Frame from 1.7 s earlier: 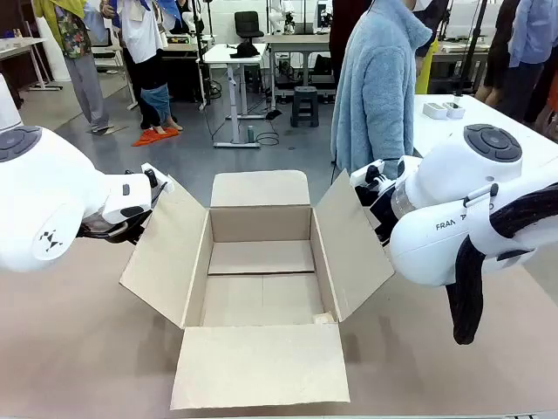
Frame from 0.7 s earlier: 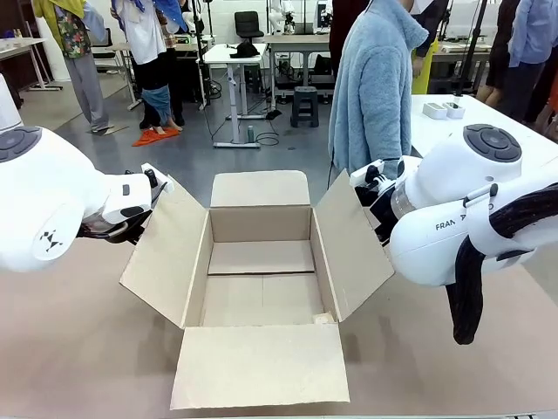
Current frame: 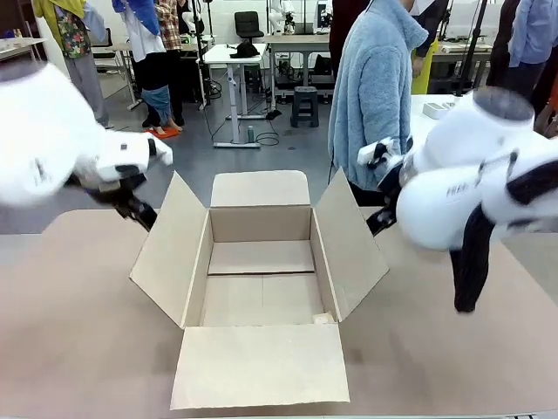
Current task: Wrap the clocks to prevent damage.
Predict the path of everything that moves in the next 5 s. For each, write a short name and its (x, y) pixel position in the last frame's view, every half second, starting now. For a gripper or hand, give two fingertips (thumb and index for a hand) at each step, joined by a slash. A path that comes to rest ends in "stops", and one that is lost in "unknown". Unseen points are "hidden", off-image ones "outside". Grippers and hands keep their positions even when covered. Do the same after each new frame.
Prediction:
small white clock: (435, 111) (435, 111) (435, 111) (435, 111) hidden (435, 111) (435, 111) hidden hidden (476, 137) (476, 137)
small white clock: (453, 110) (453, 110) (453, 110) (453, 110) hidden hidden hidden hidden (496, 138) stops
hand on the left: outside outside outside (464, 125)/(469, 129) (465, 104)/(469, 107) outside (503, 121)/(506, 128) (504, 133)/(506, 141) (479, 134)/(481, 140) (455, 135)/(455, 142) (455, 145)/(459, 153)
hand on the right: outside outside outside outside outside (430, 113)/(437, 108) outside outside (469, 132)/(484, 127) (457, 131)/(473, 126) (444, 119)/(452, 120)
robot's left gripper: (158, 235)/(131, 216) (137, 148)/(109, 131) (133, 126)/(104, 108) (137, 129)/(112, 111) (116, 97)/(119, 83) (98, 111)/(111, 97) (67, 108)/(88, 101) (39, 101)/(64, 95) (35, 102)/(55, 94) (48, 105)/(64, 98) (51, 102)/(59, 98)
robot's right gripper: (396, 217)/(365, 236) (423, 145)/(385, 164) (425, 113)/(382, 138) (425, 111)/(384, 136) (433, 90)/(417, 114) (450, 99)/(442, 116) (447, 107)/(453, 113) (449, 113)/(457, 120) (452, 109)/(459, 115) (446, 111)/(450, 117) (444, 112)/(445, 115)

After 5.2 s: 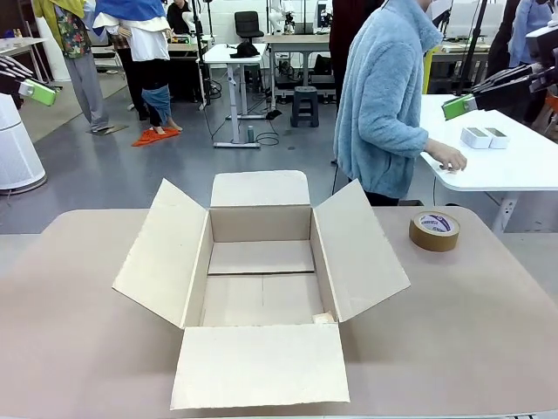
hand on the left: (457, 158)/(464, 167) (458, 150)/(465, 157) (463, 136)/(470, 140) (466, 128)/(472, 132) outside outside outside outside outside outside outside
robot's left gripper: (54, 101)/(58, 99) (55, 100)/(56, 100) (85, 116)/(86, 116) (143, 185)/(142, 184) (157, 204)/(156, 203) (158, 203)/(156, 203) (162, 224)/(160, 223) (151, 241)/(149, 240) (132, 244)/(130, 243) (140, 271)/(138, 271) (145, 280)/(143, 280)
robot's right gripper: (444, 113)/(445, 114) (445, 116)/(445, 116) (400, 151)/(400, 151) (347, 201)/(346, 201) (355, 222)/(354, 222) (357, 219)/(356, 219) (366, 238)/(366, 238) (382, 246)/(381, 246) (385, 253)/(384, 253) (385, 273)/(384, 273) (382, 272)/(382, 272)

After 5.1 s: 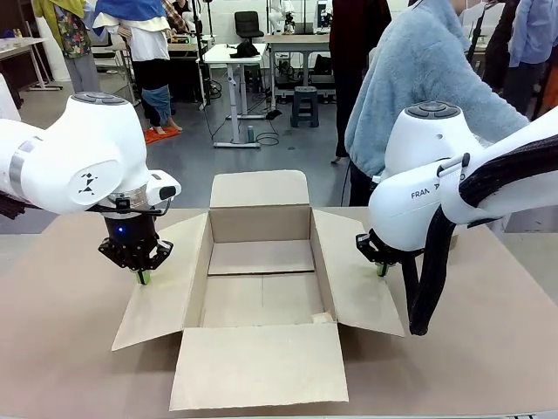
bubble wrap: hidden (484, 135) (488, 123) (485, 120) (478, 129) (469, 135) (469, 135) (469, 135) (473, 133) (478, 130) (480, 126)
hand on the left: outside (535, 120)/(541, 125) (538, 113)/(545, 117) (525, 113)/(530, 119) (505, 126)/(510, 133) outside outside outside outside outside (497, 104)/(501, 108)
hand on the right: outside outside (484, 94)/(494, 93) (467, 94)/(477, 92) (451, 103)/(458, 101) outside outside (473, 123)/(481, 126) outside outside outside

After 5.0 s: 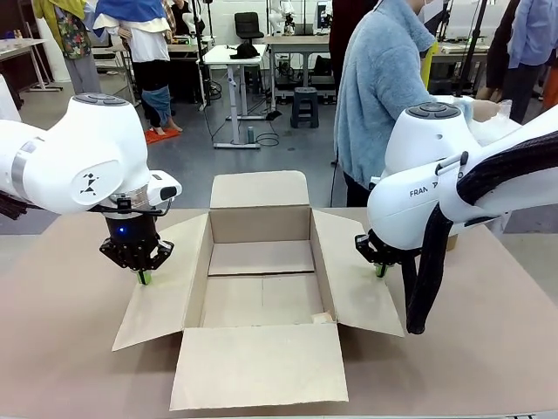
bubble wrap: (480, 126) (471, 134) (471, 134) (471, 135) (471, 135) (471, 134) (472, 131) (473, 128) (466, 135) (462, 138) hidden
hand on the left: (497, 104)/(501, 108) (477, 114)/(480, 121) (474, 113)/(478, 120) (477, 123)/(483, 128) (479, 127)/(486, 132) (477, 127)/(484, 132) (474, 127)/(481, 133) (472, 127)/(479, 134) (483, 132)/(491, 138) (482, 136)/(489, 141) outside

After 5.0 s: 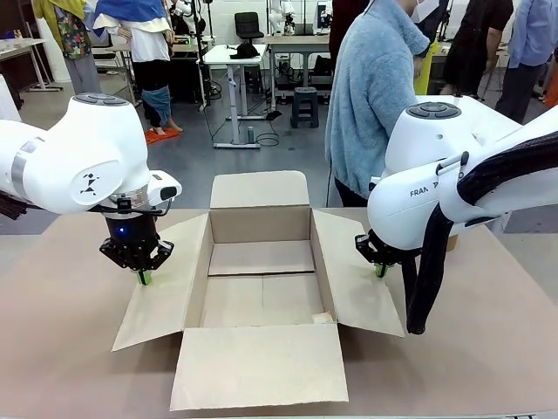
bubble wrap: hidden hidden hidden hidden hidden hidden hidden (379, 139) (324, 141) (293, 139) (267, 180)
hand on the left: outside outside outside outside outside outside outside (358, 127)/(363, 139) (305, 127)/(297, 139) (277, 123)/(264, 135) (250, 152)/(232, 170)
hand on the right: outside outside outside outside outside outside outside outside (345, 129)/(349, 136) (322, 131)/(327, 141) (299, 157)/(311, 178)

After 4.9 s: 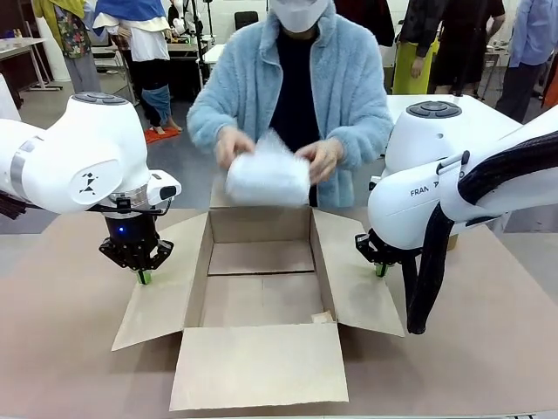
bubble wrap: (268, 174) (265, 204) (263, 235) (261, 265) stops
hand on the left: (253, 148)/(234, 168) (238, 166)/(225, 182) (224, 184)/(216, 196) (209, 203)/(208, 210) outside outside outside outside (226, 171)/(224, 182) (210, 240)/(199, 263) (188, 274)/(193, 310)
hand on the right: (296, 154)/(310, 175) (308, 170)/(318, 187) (320, 186)/(326, 199) (331, 203)/(335, 211) (339, 203)/(342, 212) (346, 204)/(350, 213) (334, 196)/(337, 205) (308, 173)/(309, 183) (279, 192)/(287, 208) (260, 211)/(274, 233) (260, 212)/(275, 235)
robot's left gripper: (146, 281)/(144, 281) (146, 281)/(144, 281) (146, 281)/(144, 281) (150, 271)/(149, 270) (95, 231)/(94, 230) (53, 223)/(52, 221) (48, 233)/(48, 232) (1, 237)/(3, 235) (9, 233)/(10, 231) (3, 237)/(4, 236) (9, 239)/(10, 238)
robot's right gripper: (381, 272)/(380, 272) (381, 272)/(380, 272) (381, 272)/(380, 272) (384, 269)/(383, 269) (445, 240)/(444, 241) (465, 237)/(464, 237) (466, 236)/(465, 236) (498, 235)/(498, 235) (483, 227)/(483, 228) (487, 233)/(487, 233) (496, 248)/(496, 249)

